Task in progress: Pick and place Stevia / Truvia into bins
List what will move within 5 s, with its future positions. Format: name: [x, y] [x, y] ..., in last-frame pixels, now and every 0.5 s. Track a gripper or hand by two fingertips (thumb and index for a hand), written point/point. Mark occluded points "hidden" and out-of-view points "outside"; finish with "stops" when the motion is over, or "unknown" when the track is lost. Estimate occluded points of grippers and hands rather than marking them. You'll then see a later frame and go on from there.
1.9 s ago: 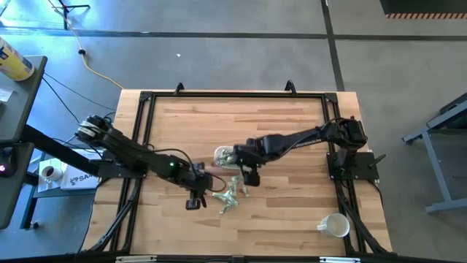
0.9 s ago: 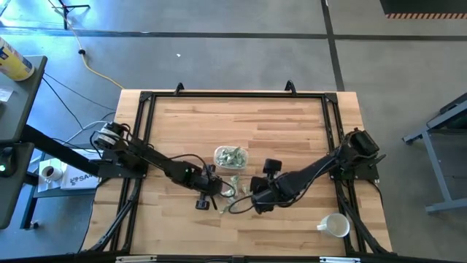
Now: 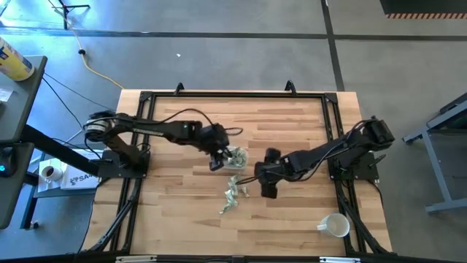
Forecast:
green sweetener packet: [244, 191] hidden [244, 190] [243, 189] hidden [235, 155] [235, 156] [235, 156] [235, 156] [235, 156] hidden
robot's left gripper: [225, 150]/[226, 160] [209, 162]/[211, 170] [206, 163]/[207, 169] [205, 163]/[207, 169] [200, 161]/[202, 167] [217, 173]/[218, 179] [231, 172]/[234, 179] [233, 173]/[237, 182] [233, 176]/[234, 177] [233, 170]/[233, 171] [226, 155]/[228, 160]
robot's right gripper: [260, 181]/[262, 168] [242, 193]/[247, 182] [244, 192]/[252, 181] [249, 184]/[249, 183] [243, 161]/[244, 160] [239, 159]/[240, 153] [266, 154]/[269, 143] [277, 153]/[284, 143] [273, 148]/[280, 139] [272, 146]/[279, 137] [265, 156]/[270, 146]

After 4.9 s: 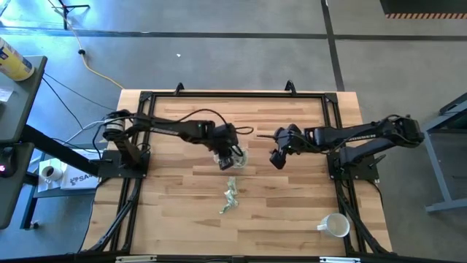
robot's left gripper: [231, 154]/[232, 157] [211, 156]/[214, 165] [187, 167]/[190, 174] [183, 164]/[186, 171] [188, 164]/[191, 171] [188, 162]/[192, 169] [188, 162]/[192, 169] [188, 162]/[192, 169] [188, 161]/[191, 168] [188, 161]/[191, 168] [196, 174]/[198, 181]
robot's right gripper: [269, 152]/[275, 142] [245, 175]/[250, 166] [232, 191]/[240, 183] [234, 191]/[236, 190] [235, 169]/[236, 169] [238, 188]/[239, 187] [243, 187]/[246, 180] [240, 185]/[244, 174] [243, 184]/[246, 178] [233, 163]/[233, 163] [236, 163]/[239, 153]

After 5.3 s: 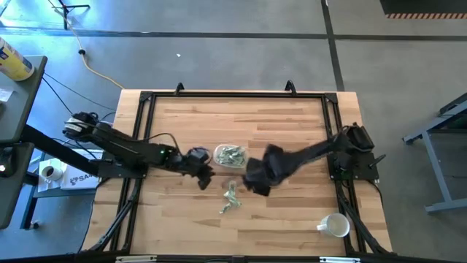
green sweetener packet: [233, 187] hidden hidden hidden hidden hidden hidden hidden hidden hidden [233, 157]
robot's left gripper: [212, 170]/[216, 175] [229, 177]/[234, 182] [229, 186]/[235, 190] [233, 187]/[234, 188] [241, 183]/[250, 191] [238, 186]/[247, 193] [222, 184]/[223, 184] [225, 156]/[226, 157] [232, 150]/[233, 154] [224, 167]/[225, 172] [222, 212]/[225, 226]
robot's right gripper: [261, 173]/[265, 162] [288, 184]/[293, 174] [293, 175]/[299, 165] [293, 178]/[299, 168] [292, 177]/[298, 167] [292, 176]/[298, 166] [292, 176]/[298, 166] [289, 175]/[295, 166] [287, 176]/[294, 166] [286, 177]/[292, 167] [283, 179]/[286, 167]

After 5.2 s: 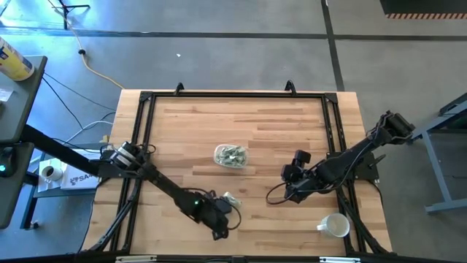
robot's left gripper: [223, 210]/[227, 223] [227, 202]/[228, 216] [233, 205]/[228, 217] [223, 206]/[222, 208] [212, 183]/[213, 184] [225, 150]/[226, 152] [217, 153]/[221, 160] [234, 187]/[231, 197] [239, 200]/[237, 208] [239, 200]/[238, 205] [240, 179]/[240, 180]
robot's right gripper: [283, 179]/[286, 167] [285, 176]/[288, 165] [286, 174]/[290, 163] [286, 172]/[290, 161] [287, 167]/[291, 156] [276, 156]/[282, 146] [276, 154]/[282, 145] [282, 162]/[286, 151] [286, 166]/[290, 155] stops

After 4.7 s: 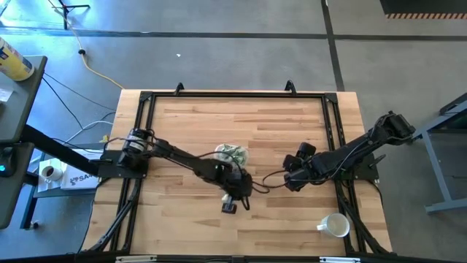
green sweetener packet: [227, 199] [228, 201] [228, 201] hidden hidden hidden [233, 156] stops
robot's left gripper: [244, 197]/[244, 199] [237, 157]/[237, 159] [227, 150]/[229, 158] [232, 190]/[228, 202] [228, 195]/[226, 201] [218, 171]/[218, 173] [234, 148]/[234, 149] [237, 151]/[238, 154] [239, 141]/[243, 151] [227, 138]/[230, 153] [219, 160]/[218, 172]
robot's right gripper: [289, 169]/[294, 158] [288, 165]/[293, 155] [288, 165]/[293, 155] [288, 165]/[293, 155] [290, 167]/[294, 157] [290, 164]/[295, 154] [288, 159]/[294, 149] [288, 161]/[294, 152] [281, 156]/[287, 146] [289, 150]/[292, 137] [304, 161]/[304, 152]

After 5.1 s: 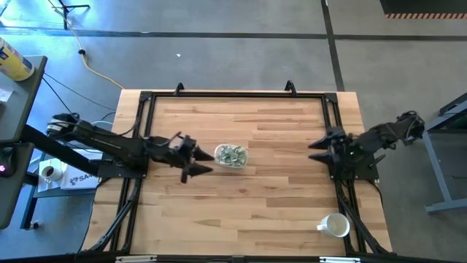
human hand: outside outside outside outside outside outside outside outside [1, 175]/[9, 162] [0, 161]/[4, 147] [0, 159]/[3, 145]
robot's left gripper: [216, 159]/[214, 170] [186, 144]/[185, 154] [178, 137]/[179, 146] [177, 135]/[179, 142] stops
robot's right gripper: [307, 158]/[306, 149] [317, 139]/[316, 130] [307, 153]/[306, 142] [300, 143]/[302, 133] [296, 155]/[293, 145] [293, 144]/[294, 136] stops

